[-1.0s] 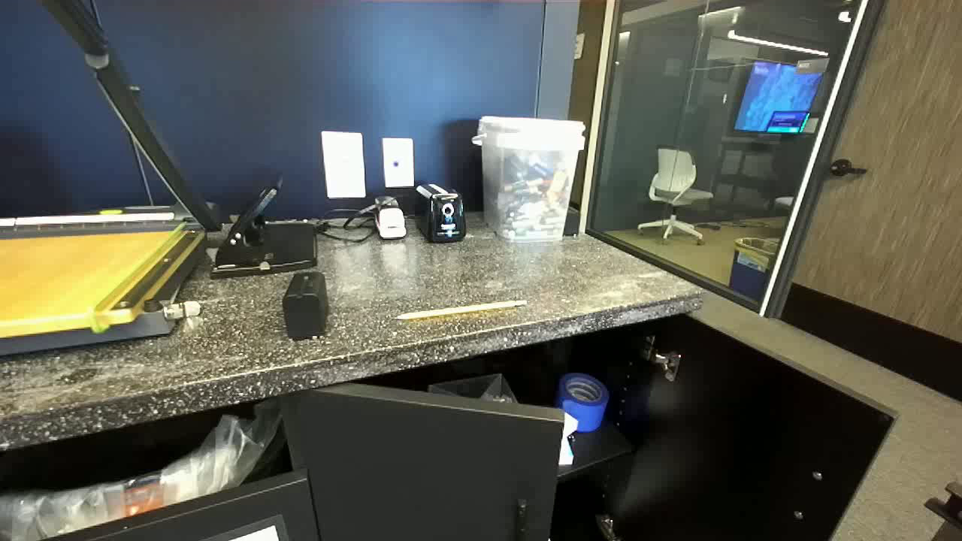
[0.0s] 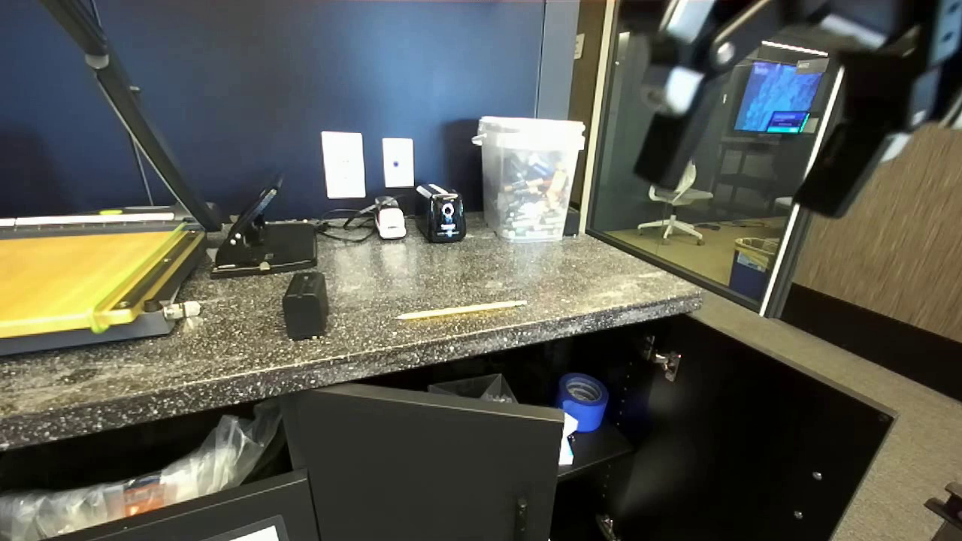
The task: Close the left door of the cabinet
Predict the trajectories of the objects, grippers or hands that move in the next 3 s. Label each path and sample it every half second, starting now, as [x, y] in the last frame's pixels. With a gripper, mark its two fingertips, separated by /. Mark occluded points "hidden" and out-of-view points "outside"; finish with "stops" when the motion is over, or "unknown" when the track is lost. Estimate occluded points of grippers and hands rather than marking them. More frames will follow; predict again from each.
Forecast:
black cabinet door with handle: [425, 472] [425, 472] [425, 472] [425, 471] [421, 463] [454, 461] [487, 459]
gripper: [816, 206]/[667, 182] [645, 342]/[528, 336] [572, 437]/[482, 438] [528, 483]/[451, 483] [515, 451]/[445, 450] [508, 434]/[443, 438] [503, 442]/[440, 450]

